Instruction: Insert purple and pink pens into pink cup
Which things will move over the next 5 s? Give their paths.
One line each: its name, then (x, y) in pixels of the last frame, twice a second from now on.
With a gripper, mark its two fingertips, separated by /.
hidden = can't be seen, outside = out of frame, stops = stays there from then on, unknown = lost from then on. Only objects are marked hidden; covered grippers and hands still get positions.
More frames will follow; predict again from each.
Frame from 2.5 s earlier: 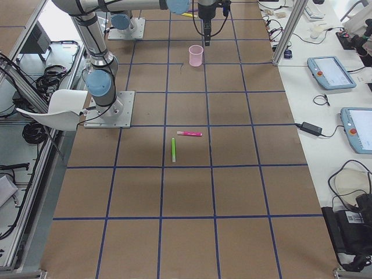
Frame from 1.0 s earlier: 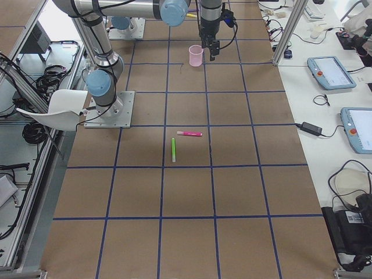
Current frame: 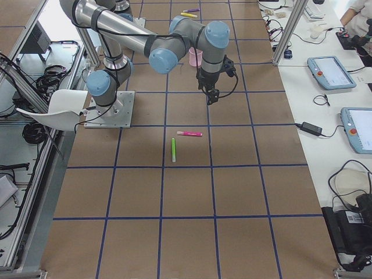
pink pen: (189, 134) (189, 134) (189, 134) (189, 134) (190, 131) (195, 114) (200, 96) (202, 76) (199, 53) (198, 43) (198, 47)
right gripper (near arm): (209, 105)/(201, 91) (203, 120)/(200, 108) (198, 135)/(199, 124) (197, 136)/(197, 129) (197, 134)/(197, 130) (202, 117)/(201, 113) (207, 100)/(206, 97) (208, 80)/(206, 77) (204, 56)/(202, 53) (202, 45)/(200, 42) (202, 46)/(200, 44)

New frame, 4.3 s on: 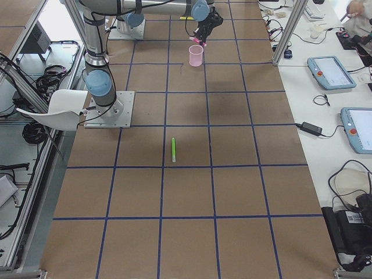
pink pen: (198, 41) (198, 45) (198, 49) (198, 53) (198, 54) stops
right gripper (near arm): (202, 44)/(200, 41) (202, 46)/(200, 43) (203, 47)/(200, 46) (204, 48)/(199, 47) (206, 48)/(198, 48) (209, 48)/(196, 48) (206, 48)/(196, 45) (201, 47)/(197, 41) (199, 48)/(198, 38) (202, 49)/(201, 39) (205, 51)/(204, 40)
left gripper (far arm): outside outside outside outside outside outside outside outside (202, 31)/(201, 29) (203, 37)/(202, 35) (204, 42)/(202, 40)

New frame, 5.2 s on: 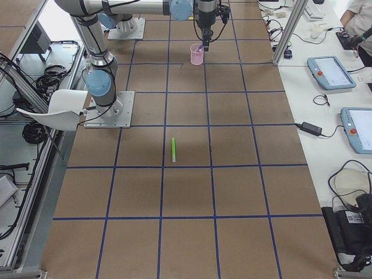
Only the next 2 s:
left gripper (far arm): (204, 45)/(202, 43) (210, 39)/(202, 36) (214, 35)/(202, 32) outside outside

